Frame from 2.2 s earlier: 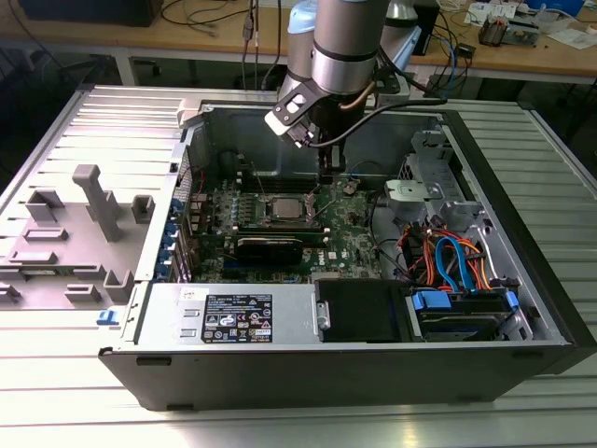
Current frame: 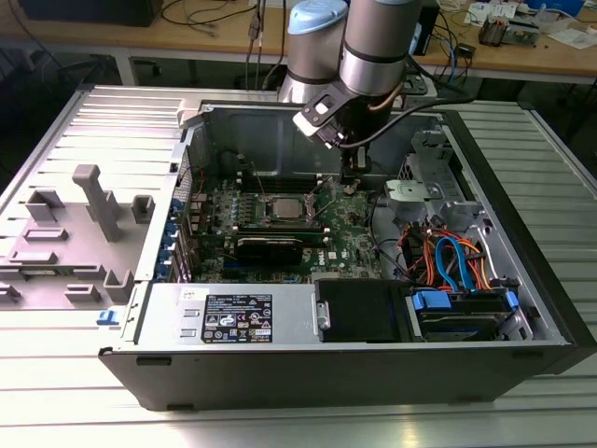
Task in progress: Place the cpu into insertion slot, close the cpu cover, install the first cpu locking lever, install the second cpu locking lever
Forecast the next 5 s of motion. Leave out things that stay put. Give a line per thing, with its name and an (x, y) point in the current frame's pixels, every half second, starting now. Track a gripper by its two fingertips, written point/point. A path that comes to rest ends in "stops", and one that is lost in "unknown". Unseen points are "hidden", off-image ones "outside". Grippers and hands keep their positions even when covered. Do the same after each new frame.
metal CPU cover: (312, 199) (312, 199) (312, 199) (312, 198) (312, 198) (311, 197) (310, 197) (303, 200) (288, 208) stops
thin metal CPU locking lever: (323, 209) (323, 208) (322, 207) (319, 205) (317, 204) (316, 204) (314, 203) (311, 202) (309, 202) (306, 202) (302, 203)
gripper: (345, 182)/(345, 182) (347, 185)/(347, 184) (336, 190)/(336, 190) (333, 190)/(333, 190) (329, 190)/(329, 190) (327, 190)/(327, 190) (325, 190)/(325, 190) (320, 190)/(320, 190) (314, 191)/(314, 190) (311, 191)/(311, 191) (303, 192)/(303, 192)

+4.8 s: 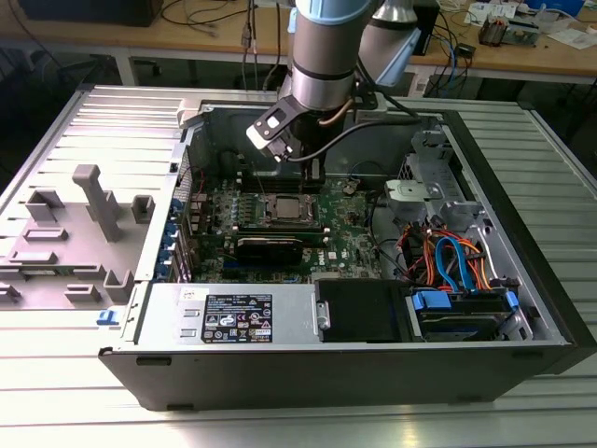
thin metal CPU locking lever: (304, 202) (300, 204) (296, 206) (292, 209) (289, 211) (289, 212) (288, 214) (288, 215) stops
gripper: (307, 191)/(307, 191) (295, 193)/(295, 193) (286, 195)/(286, 195) (279, 199)/(279, 199) (276, 202)/(276, 201) (275, 205)/(275, 205) (274, 207)/(274, 207) (274, 208)/(274, 208) (275, 207)/(275, 206) (286, 207)/(286, 207) (287, 207)/(287, 207)

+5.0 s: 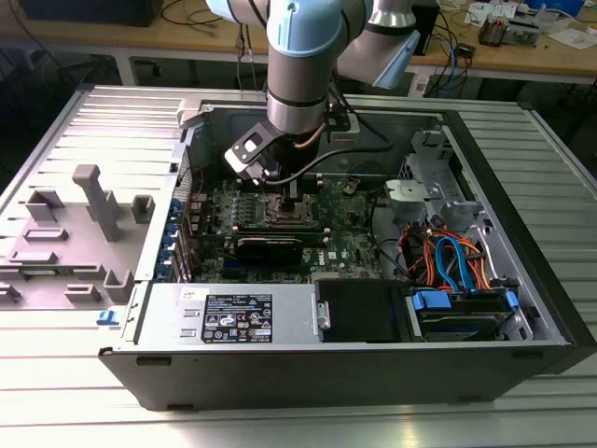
gripper: (287, 207)/(287, 207) (287, 206)/(287, 206) (288, 206)/(288, 205) (288, 206)/(288, 205) (289, 205)/(289, 205) (289, 204)/(289, 204) (289, 203)/(289, 202) (290, 200)/(290, 200) (290, 196)/(290, 196) stops

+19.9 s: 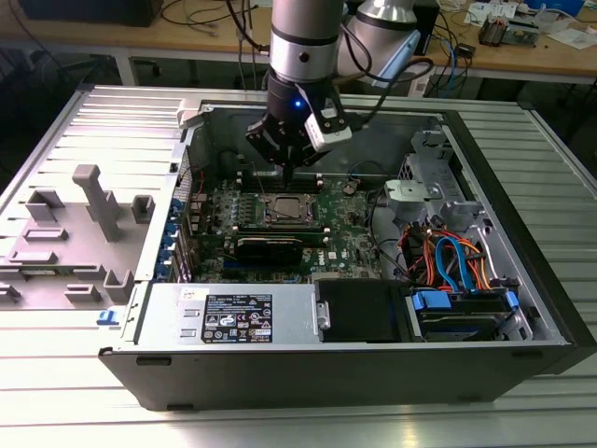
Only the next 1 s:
gripper: (286, 182)/(286, 182) (286, 182)/(285, 182) (258, 182)/(258, 181)

